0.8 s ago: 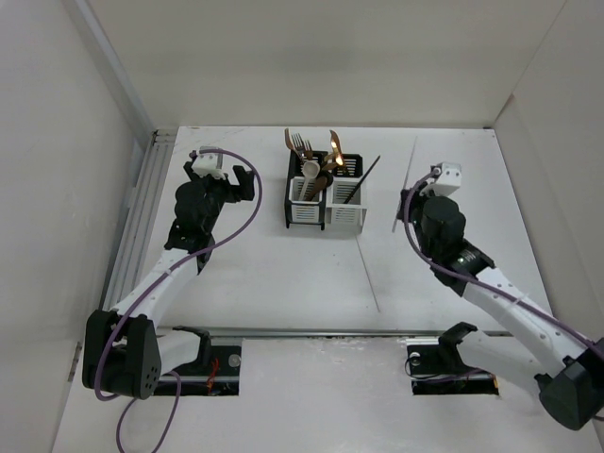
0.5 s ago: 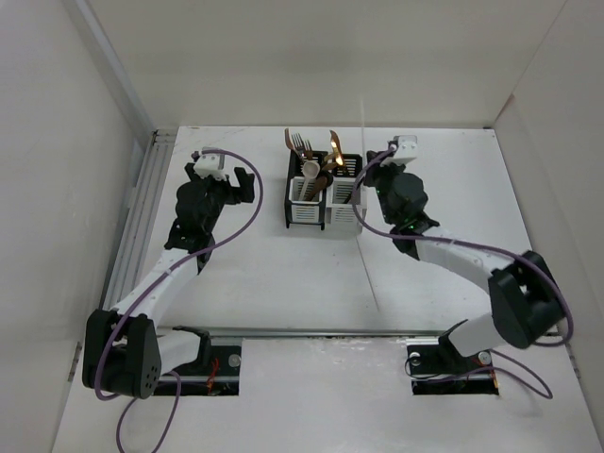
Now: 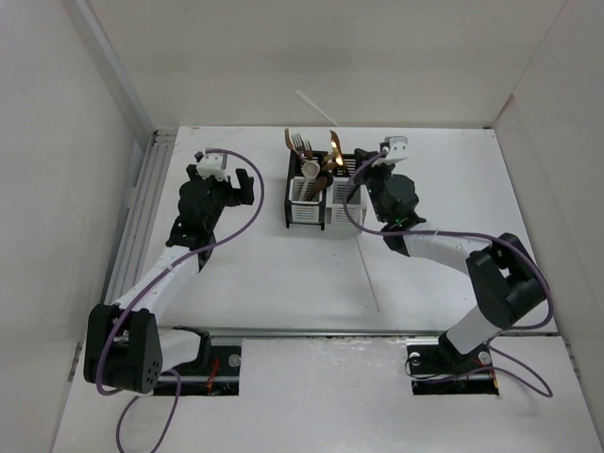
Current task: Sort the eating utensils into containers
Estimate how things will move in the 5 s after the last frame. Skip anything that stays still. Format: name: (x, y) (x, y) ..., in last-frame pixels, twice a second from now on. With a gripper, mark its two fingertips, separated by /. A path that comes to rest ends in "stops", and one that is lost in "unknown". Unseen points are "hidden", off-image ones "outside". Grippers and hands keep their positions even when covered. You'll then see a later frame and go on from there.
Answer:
white chopstick: (319, 109) (312, 119) (308, 125) stops
white chopstick: (368, 274) (368, 274) (368, 274) (368, 274) (368, 274) (368, 274) (363, 274) (360, 273) (333, 234) (265, 275) (248, 287)
robot's left gripper: (221, 173)/(252, 177) (221, 175)/(253, 179) (221, 174)/(252, 178) (227, 174)/(258, 178) (238, 177)/(271, 183) (236, 180)/(269, 186) (235, 181)/(268, 187) (233, 182)/(267, 187) (232, 182)/(266, 187) (228, 181)/(262, 186) (254, 209)/(268, 240)
robot's right gripper: (356, 148)/(356, 148) (366, 141)/(366, 141) (352, 165)/(381, 158) (348, 247)/(377, 237) (334, 266)/(361, 255) (344, 278)/(369, 270) (353, 276)/(353, 276) (365, 277)/(365, 277) (347, 244)/(347, 244) (359, 168)/(359, 168) (342, 183)/(363, 173)

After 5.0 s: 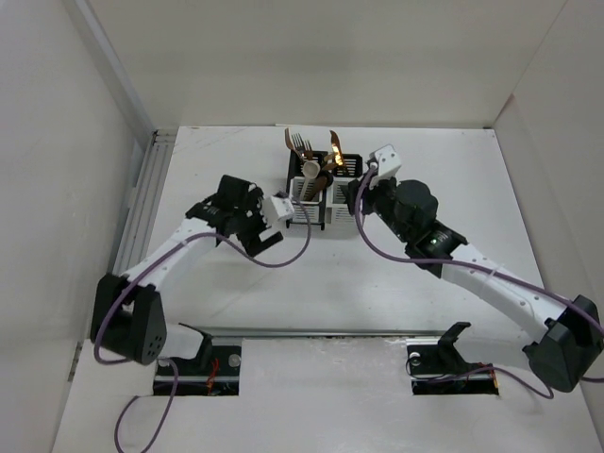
white chopstick: (247, 288) (247, 288) (255, 278) (265, 252) (325, 174) (365, 153) (359, 172) (354, 176) (358, 177) stops
robot's left gripper: (255, 216)/(267, 248) (253, 272)/(262, 300) (264, 271)/(265, 273) (282, 241)/(283, 243) (335, 164)/(336, 166) (375, 141)/(377, 143) (364, 173)/(365, 174) (360, 166)/(362, 168) (345, 159)/(365, 180) (240, 81)/(278, 85) (150, 171)/(186, 159)
robot's right gripper: (341, 185)/(362, 174) (346, 199)/(366, 186) (355, 199)/(377, 187) (360, 196)/(382, 185) (396, 178)/(423, 176) (427, 170)/(453, 173) (434, 172)/(461, 174) (436, 175)/(464, 177) (434, 176)/(466, 179) (473, 161)/(510, 169) (483, 164)/(519, 174)

